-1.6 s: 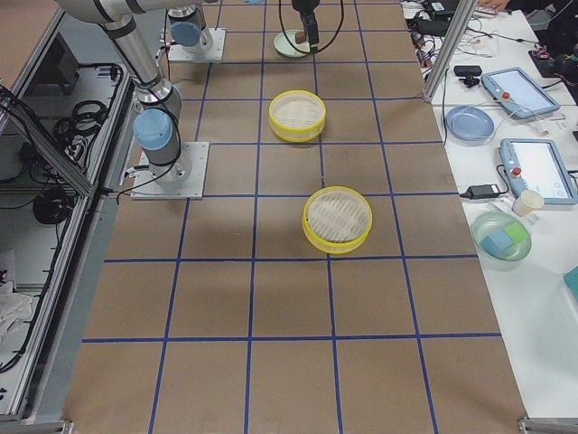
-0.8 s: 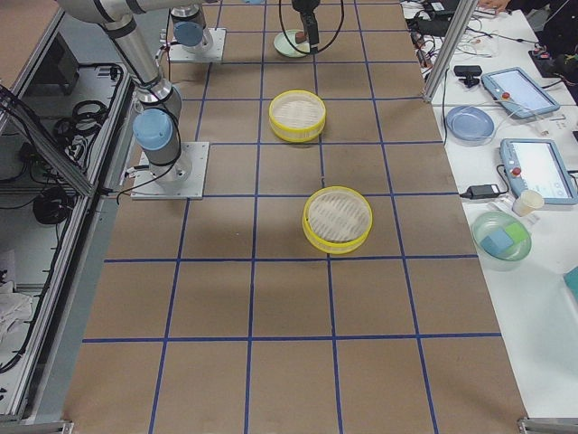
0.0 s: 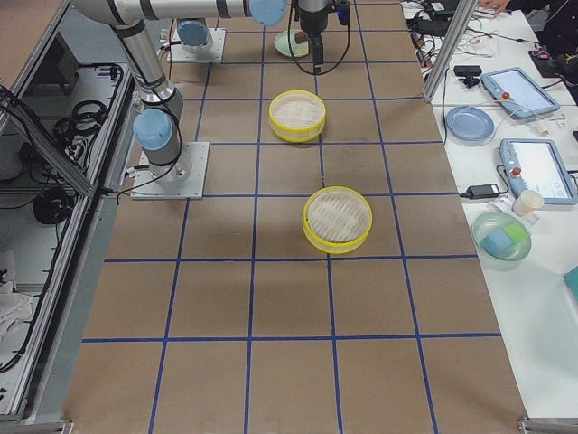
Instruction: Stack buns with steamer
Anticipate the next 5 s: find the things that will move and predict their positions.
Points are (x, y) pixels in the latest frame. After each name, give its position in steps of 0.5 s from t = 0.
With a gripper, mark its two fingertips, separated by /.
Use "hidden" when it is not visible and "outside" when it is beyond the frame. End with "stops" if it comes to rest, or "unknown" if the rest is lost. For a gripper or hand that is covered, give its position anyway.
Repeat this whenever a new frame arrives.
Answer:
yellow steamer tray: (337, 220) (337, 220) (337, 220) (336, 218) (333, 210) (329, 203) (326, 193) (329, 162) (330, 136) (327, 122) (321, 118)
white bun: (303, 47) (303, 47) (303, 47) (304, 49) (304, 60) (305, 71) (306, 81) hidden hidden hidden hidden
robot's left gripper: (298, 22)/(306, 31) (299, 35)/(307, 44) (299, 43)/(307, 51) (300, 48)/(303, 51) (306, 40)/(307, 41) (313, 49)/(314, 50) (307, 81)/(308, 82) (299, 97)/(299, 98) (295, 95)/(299, 100) (294, 86)/(303, 98) (301, 68)/(308, 81)
robot's right gripper: (313, 52)/(317, 70) (328, 116)/(330, 138) (339, 199)/(343, 223) (339, 228)/(344, 249) (337, 242)/(339, 250) (334, 245)/(334, 247) (333, 216)/(334, 219) (335, 180)/(336, 183) (336, 156)/(337, 158) (333, 141)/(333, 143) (325, 136)/(326, 138)

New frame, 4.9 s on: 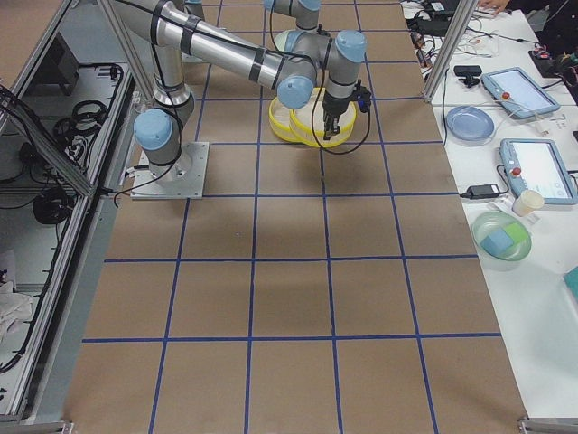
yellow steamer tray: (322, 118) (313, 113) (305, 107) (297, 102) stops
robot's left gripper: (300, 71)/(307, 84) (310, 35)/(315, 49) (307, 12)/(311, 25) (301, 16)/(306, 26) (298, 22)/(303, 32) (296, 29)/(301, 39) (296, 34)/(300, 40) (301, 32)/(302, 33) (310, 27)/(310, 28) (307, 27)/(307, 28) (304, 39)/(305, 39)
robot's right gripper: (326, 137)/(327, 139) (310, 123)/(310, 125) (303, 120)/(303, 122) (301, 118)/(301, 119) (302, 118)/(302, 120) (303, 120)/(303, 122) (302, 122)/(302, 124) (300, 121)/(300, 123) (300, 121)/(300, 123) (311, 104)/(313, 117) (327, 58)/(330, 76)

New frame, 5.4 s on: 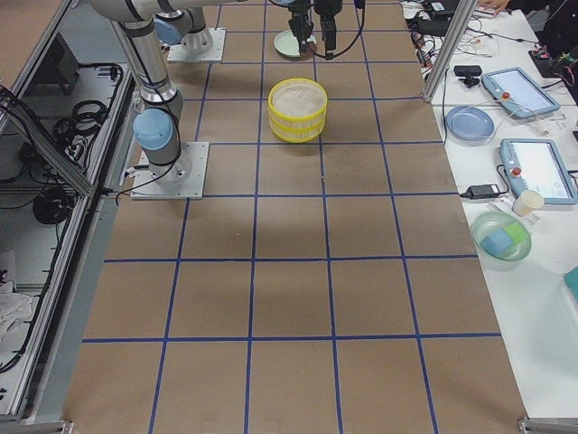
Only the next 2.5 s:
brown bun: (303, 44) (296, 63) (289, 83) (287, 88) stops
robot's left gripper: (304, 53)/(305, 53) (299, 73)/(303, 74) (292, 74)/(304, 80) (305, 48)/(316, 56) outside/(316, 8) outside

